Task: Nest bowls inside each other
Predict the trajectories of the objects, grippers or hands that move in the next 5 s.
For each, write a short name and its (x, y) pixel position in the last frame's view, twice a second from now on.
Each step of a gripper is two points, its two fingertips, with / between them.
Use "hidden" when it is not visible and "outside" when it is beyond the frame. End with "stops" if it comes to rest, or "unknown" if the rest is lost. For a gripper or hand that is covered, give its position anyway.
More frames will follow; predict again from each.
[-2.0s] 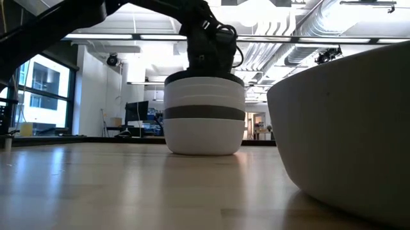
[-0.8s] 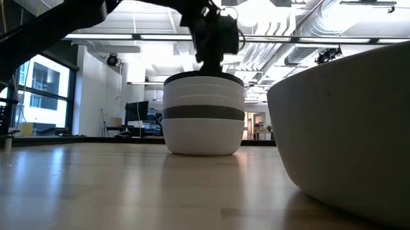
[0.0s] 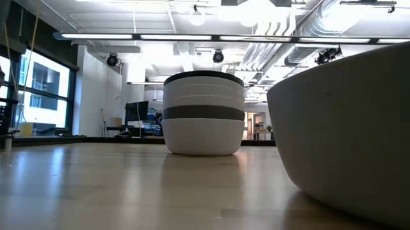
robot's right gripper: outside outside outside outside outside/(349, 9) (386, 38)/(376, 58) outside/(403, 94) outside/(409, 112) outside outside outside

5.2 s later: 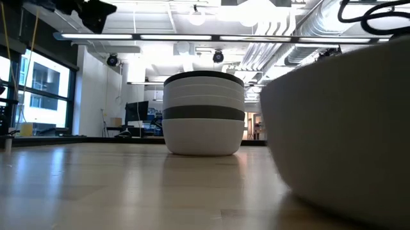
white bowl: hidden hidden (388, 70) (301, 41) (245, 41) (210, 58) (203, 74) (204, 85) stops
grey-beige bowl: (370, 134) (360, 132) stops
robot's left gripper: (115, 7)/outside outside outside outside outside outside outside outside outside outside (127, 4)/outside
robot's right gripper: outside outside (367, 96)/(367, 96) (308, 64)/(308, 64) (259, 63)/(259, 63) (230, 74)/(230, 74) (223, 87)/(223, 87) (222, 92)/(222, 92) (225, 110)/(225, 110) (222, 99)/(226, 101) (230, 67)/(231, 70)

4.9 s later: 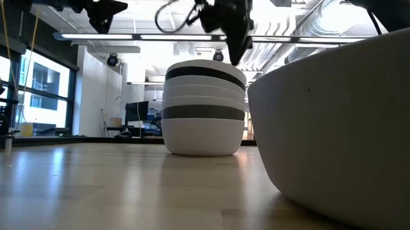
grey-beige bowl: (360, 132) (360, 132) (360, 132) (360, 132) (360, 132) (360, 132) (360, 132) (361, 133) (351, 123) (328, 19) (299, 7)
robot's left gripper: (126, 4)/outside (131, 11)/outside (130, 9)/outside (134, 29)/(128, 16) stops
robot's right gripper: (231, 74)/(233, 77) (231, 35)/(230, 41) (279, 51)/(275, 58) (309, 55)/(306, 61) (330, 56)/(330, 61) (363, 105)/(362, 107) (369, 128)/(368, 127) (362, 148)/(362, 146) (340, 118)/(340, 118) (314, 64)/(314, 64) (305, 47)/(305, 47)

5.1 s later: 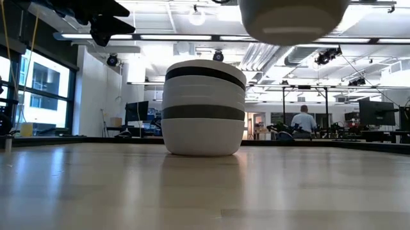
grey-beige bowl: (293, 5) (249, 6) (227, 27) (219, 45) (214, 51) (212, 54) (212, 55) (211, 57) (209, 58) (208, 73) (208, 79)
robot's left gripper: (134, 29)/(129, 15) (134, 29)/(129, 16) (132, 35)/(126, 22) (132, 35)/(126, 22) (131, 37)/(126, 24) (131, 36)/(126, 24) (134, 36)/(128, 23) (137, 41)/(132, 29) (121, 33)/(115, 21) (114, 32)/(109, 20) (111, 38)/(105, 27)
robot's right gripper: (297, 41)/(297, 41) (259, 34)/(259, 34) (237, 55)/(237, 55) (232, 72)/(232, 72) (226, 76)/(226, 76) (230, 77)/(230, 77) (225, 76)/(225, 76) (217, 68)/(217, 68) (221, 79)/(221, 79) (221, 90)/(221, 90) (221, 94)/(221, 94)

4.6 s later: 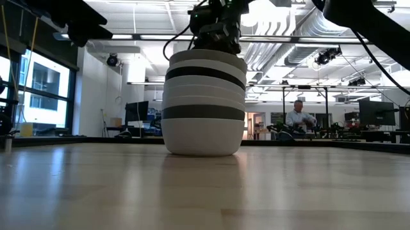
robot's left gripper: (113, 35)/(107, 23) (111, 38)/(105, 27) (111, 38)/(105, 27) (111, 38)/(105, 27) (111, 38)/(105, 27) (112, 36)/(106, 25) (119, 12)/outside outside outside outside outside
robot's right gripper: (221, 92)/(221, 92) (221, 94)/(221, 94) (220, 95)/(220, 95) (219, 102)/(219, 102) (217, 100)/(219, 102) (216, 83)/(220, 89) (223, 16)/(221, 25) outside outside outside outside

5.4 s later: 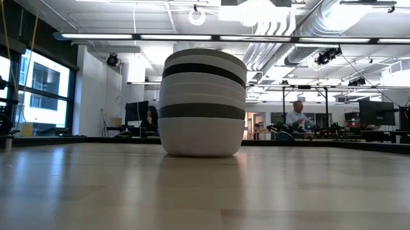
robot's left gripper: outside outside outside outside outside outside outside outside outside (105, 24)/(95, 14) (108, 54)/(99, 46)
robot's right gripper: outside outside outside outside outside/(333, 3) (325, 19)/(322, 26) (321, 30)/(318, 37) (321, 33)/(317, 39) (322, 34)/(317, 40) (323, 41)/(317, 47) (325, 51)/(318, 57)

